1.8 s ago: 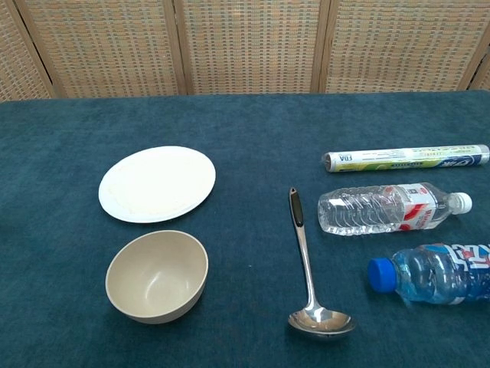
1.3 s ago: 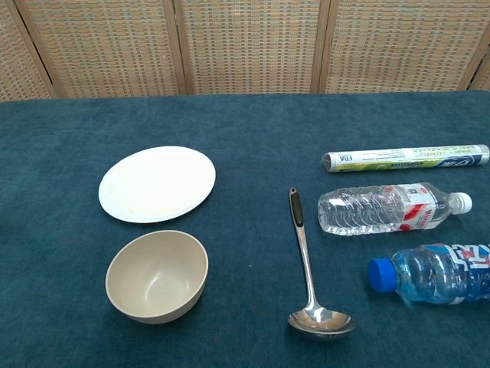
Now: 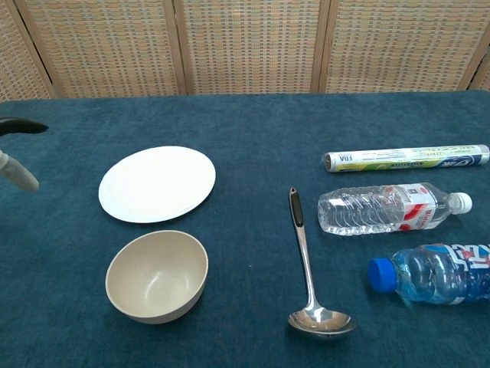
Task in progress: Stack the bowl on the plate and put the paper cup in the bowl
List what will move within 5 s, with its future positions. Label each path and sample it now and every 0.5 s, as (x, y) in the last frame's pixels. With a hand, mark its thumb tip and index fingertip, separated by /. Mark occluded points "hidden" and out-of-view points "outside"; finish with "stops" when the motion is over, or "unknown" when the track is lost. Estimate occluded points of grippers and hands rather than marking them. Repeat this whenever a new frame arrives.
beige bowl: (157, 277) (157, 277) (157, 277) (157, 277) (157, 277) (154, 269) (141, 233) (123, 177) (136, 158) (147, 159) (148, 162)
five-fingered robot hand: (0, 247)/(36, 189) (24, 274)/(77, 222) (61, 283)/(106, 241) (88, 289)/(124, 258) (108, 294)/(132, 273) (116, 290)/(124, 279) (108, 255)/(106, 249) (94, 198)/(93, 190) (111, 174)/(110, 165) (125, 173)/(126, 164) (129, 177)/(130, 167)

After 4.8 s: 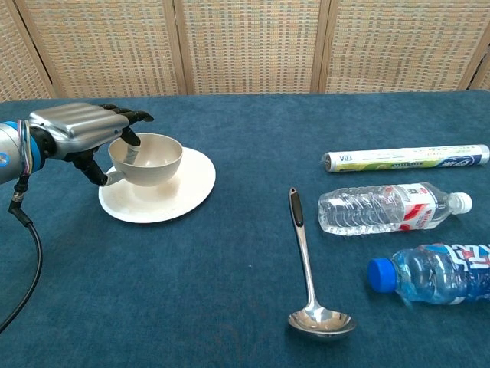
beige bowl: (145, 159) (149, 166) (145, 169) stops
five-fingered robot hand: (126, 173)/(127, 164) (128, 182)/(133, 169) (106, 197)/(134, 153) (83, 176)/(114, 127) outside outside outside outside outside outside outside

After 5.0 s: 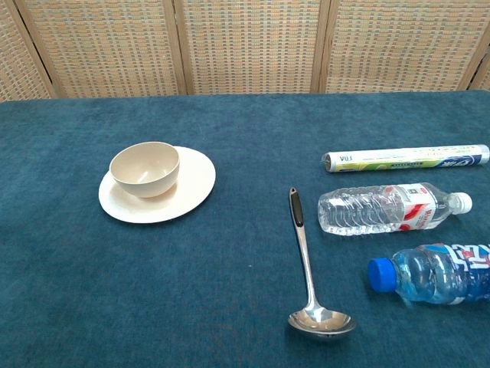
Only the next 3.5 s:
white floral paper cup: hidden (41, 122) (91, 121) (135, 131) (157, 146) (148, 160) stops
five-fingered robot hand: outside (15, 107)/(22, 100) (69, 108)/(75, 102) (118, 120)/(124, 114) (144, 138)/(148, 131) (131, 167)/(144, 140) (104, 158)/(122, 107) (89, 127)/(106, 64)

